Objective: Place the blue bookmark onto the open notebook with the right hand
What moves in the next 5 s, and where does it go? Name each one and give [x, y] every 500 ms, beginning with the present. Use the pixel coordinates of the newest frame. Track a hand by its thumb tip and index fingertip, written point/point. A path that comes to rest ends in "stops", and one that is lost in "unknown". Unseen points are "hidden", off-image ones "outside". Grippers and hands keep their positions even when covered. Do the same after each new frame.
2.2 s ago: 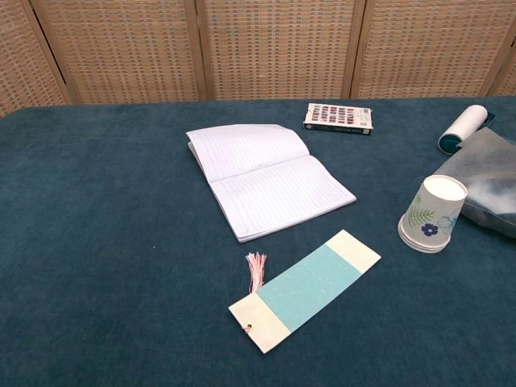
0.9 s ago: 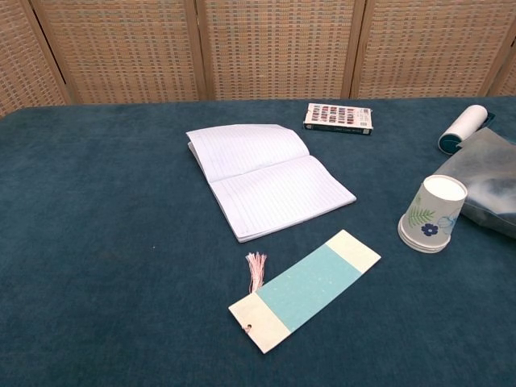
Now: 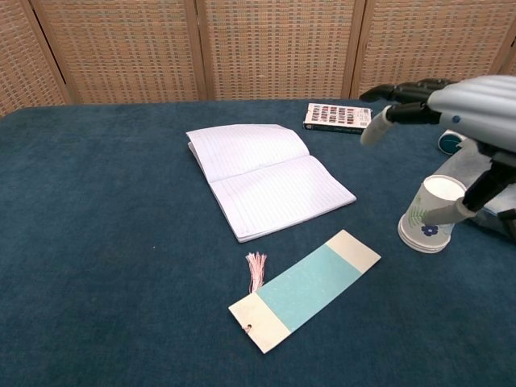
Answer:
blue bookmark with pink tassel: [305, 288] [305, 288] [305, 288] [305, 288] [305, 288] [305, 288] [305, 288] [306, 289] [307, 292] [303, 291] [286, 259]
five-fingered robot hand: [423, 219]/[364, 143] [395, 281]/[336, 218] [373, 286]/[317, 230] [360, 290]/[305, 240] [355, 300]/[301, 252] [350, 303]/[298, 258] [348, 304]/[298, 259] [347, 304]/[299, 262] [345, 303]/[300, 264] [341, 302]/[296, 263] [323, 274]/[283, 233]

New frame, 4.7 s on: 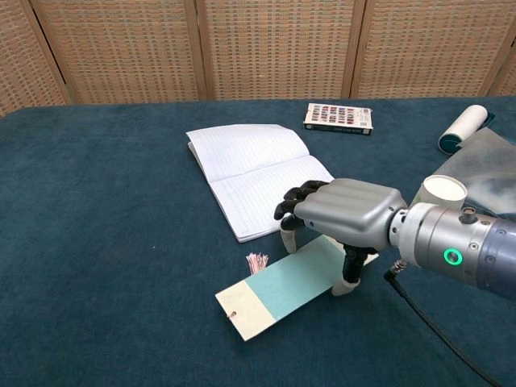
blue bookmark with pink tassel: [297, 278] [279, 246] [259, 214] [261, 171] [265, 170] [258, 176] [262, 171] [267, 174] stops
five-fingered robot hand: [334, 293]/[292, 252] [315, 262]/[277, 221] [291, 232]/[259, 193] [283, 188]/[261, 154] [286, 186]/[265, 155] [279, 189]/[257, 160] [282, 185]/[261, 156] [287, 187]/[264, 160] [288, 183]/[248, 136] [265, 151]/[242, 151] [283, 162]/[267, 172]

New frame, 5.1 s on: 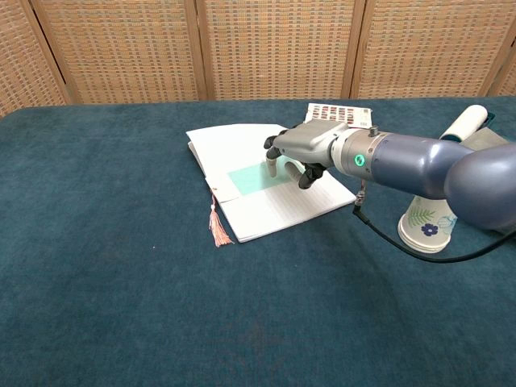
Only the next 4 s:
five-fingered robot hand: [287, 164]/[272, 176] [283, 160]/[269, 170] [283, 164]/[269, 175] [284, 167]/[270, 177] [285, 170]/[271, 178] [283, 169]/[268, 175] [283, 172]/[258, 158] [318, 178]/[277, 122] [364, 175]/[320, 95]

